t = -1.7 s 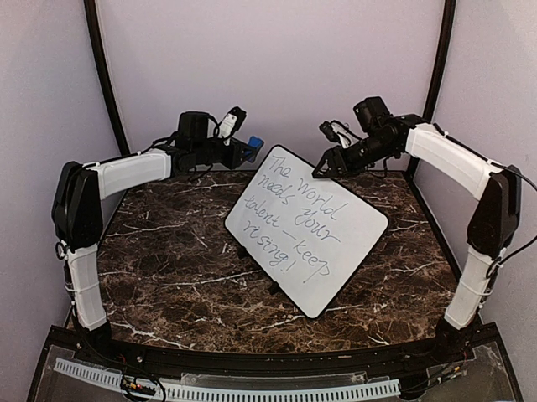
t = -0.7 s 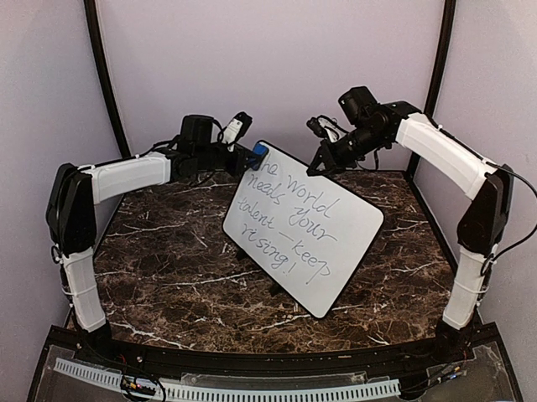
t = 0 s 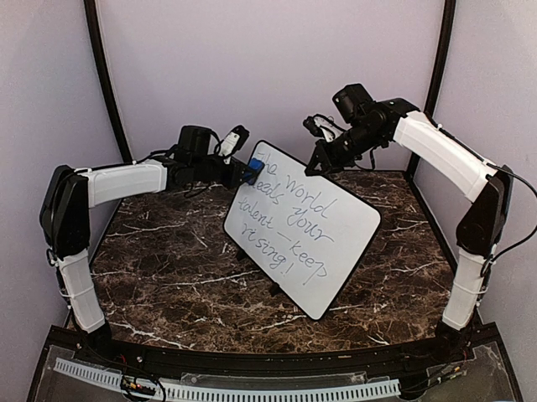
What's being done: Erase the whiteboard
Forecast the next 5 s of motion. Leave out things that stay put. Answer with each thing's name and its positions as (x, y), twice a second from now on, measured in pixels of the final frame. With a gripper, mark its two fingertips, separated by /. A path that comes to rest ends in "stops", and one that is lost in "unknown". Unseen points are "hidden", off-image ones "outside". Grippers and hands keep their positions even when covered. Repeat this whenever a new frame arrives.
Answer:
blue eraser: (253, 171) (256, 159) (255, 167) (257, 165) (260, 155) (254, 172) (251, 179) (254, 173) (259, 161) (262, 166) (263, 175)
robot's left gripper: (250, 171)/(256, 174) (253, 163)/(259, 166) (253, 164)/(259, 166) (251, 172)/(257, 174) (257, 157)/(262, 159) (248, 181)/(254, 182) (249, 179)/(254, 180) (250, 175)/(256, 177) (256, 171)/(262, 173) (258, 174)/(263, 176) (260, 182)/(266, 183)

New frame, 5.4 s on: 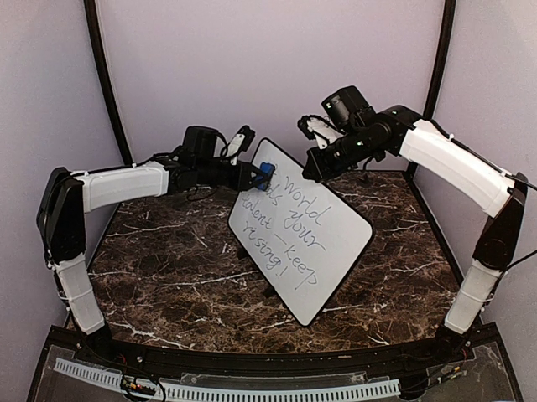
blue eraser: (265, 176) (266, 186) (270, 177) (270, 183) (272, 191) (276, 199) (279, 204) (282, 200) (282, 205) (289, 192) (291, 194)
robot's left gripper: (262, 177)/(268, 179) (264, 186)/(269, 188) (267, 180)/(272, 182) (266, 187)/(272, 189) (278, 180)/(283, 182) (279, 194)/(284, 196) (275, 208)/(280, 210) (280, 198)/(285, 200) (278, 208)/(284, 211) (286, 193)/(291, 195) (281, 209)/(287, 212)

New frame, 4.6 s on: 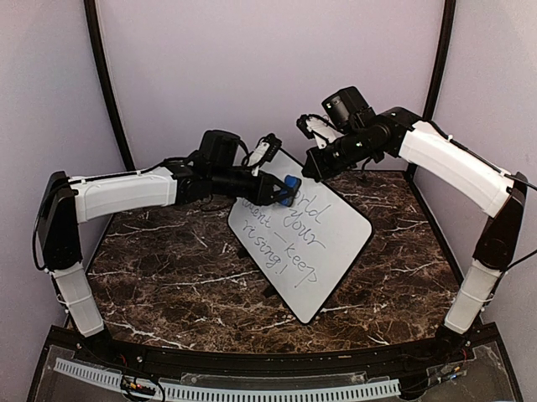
blue eraser: (290, 190) (291, 195) (291, 199) (288, 208) (291, 201) (291, 205) (290, 210) (290, 215) (294, 214) (294, 218) (295, 222)
robot's left gripper: (287, 191)/(292, 194) (280, 212)/(286, 215) (287, 199)/(293, 202) (283, 210)/(289, 213) (287, 203)/(292, 206) (285, 208)/(291, 211) (285, 210)/(292, 213) (287, 211)/(294, 214) (287, 216)/(294, 220) (295, 207)/(302, 211) (288, 224)/(294, 228)

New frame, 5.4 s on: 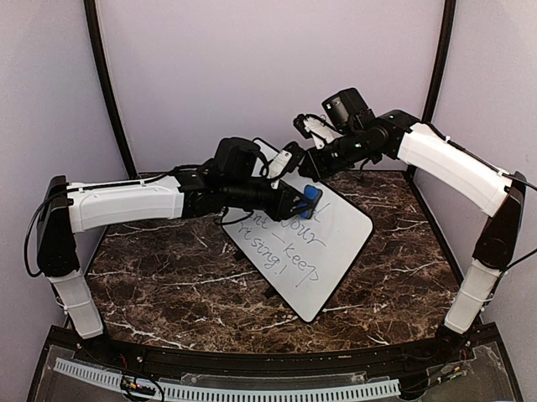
blue eraser: (310, 202) (301, 216) (306, 207) (301, 210) (296, 217) (301, 216) (303, 219) (304, 224) (306, 228) (313, 226) (318, 222)
robot's left gripper: (306, 201)/(312, 205) (295, 214)/(301, 218) (301, 205)/(307, 209) (299, 204)/(306, 208) (289, 218)/(296, 222) (300, 212)/(307, 217) (294, 228)/(301, 233) (304, 216)/(311, 221) (297, 233)/(303, 238) (313, 217)/(320, 222) (309, 223)/(315, 228)

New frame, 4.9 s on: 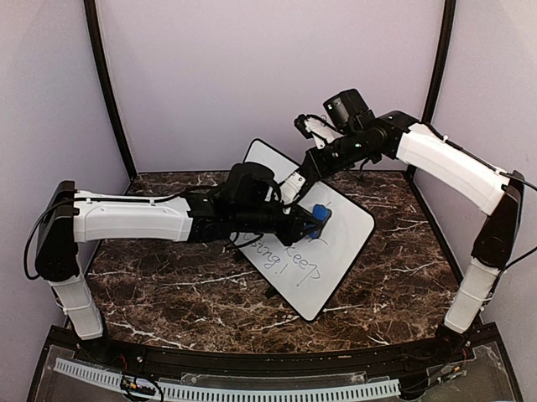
blue eraser: (319, 221) (316, 224) (327, 201) (311, 224) (313, 222) (298, 227) (254, 194) (224, 168) stops
robot's left gripper: (312, 218)/(319, 224) (310, 219)/(317, 225) (321, 197)/(328, 202) (303, 221)/(310, 226) (305, 218)/(312, 224) (297, 229)/(304, 234) (249, 192)/(257, 195) (220, 171)/(228, 173) (216, 165)/(224, 167) stops
robot's right gripper: (301, 172)/(302, 172) (301, 172)/(302, 171) (300, 172)/(301, 171) (300, 172)/(301, 171) (300, 172)/(301, 171) (301, 172)/(302, 171) (296, 171)/(297, 170) (293, 172)/(293, 171) (287, 174)/(288, 174) (286, 175)/(287, 175) (286, 183)/(287, 183)

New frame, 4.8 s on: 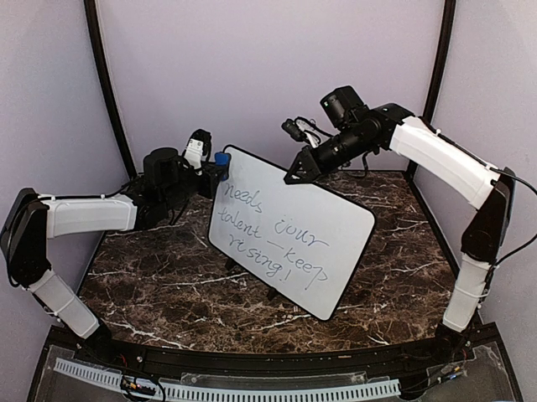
blue eraser: (222, 166) (223, 166) (222, 173) (224, 191) (226, 198) (229, 200) (231, 207) (228, 198) (226, 198) (231, 197) (240, 183)
robot's left gripper: (218, 165)/(225, 168) (218, 165)/(226, 167) (218, 173)/(225, 176) (221, 190)/(228, 193) (221, 207)/(228, 210) (230, 186)/(236, 188) (229, 208)/(235, 209) (227, 188)/(232, 187) (223, 208)/(228, 206) (232, 194)/(237, 192) (233, 207)/(238, 205)

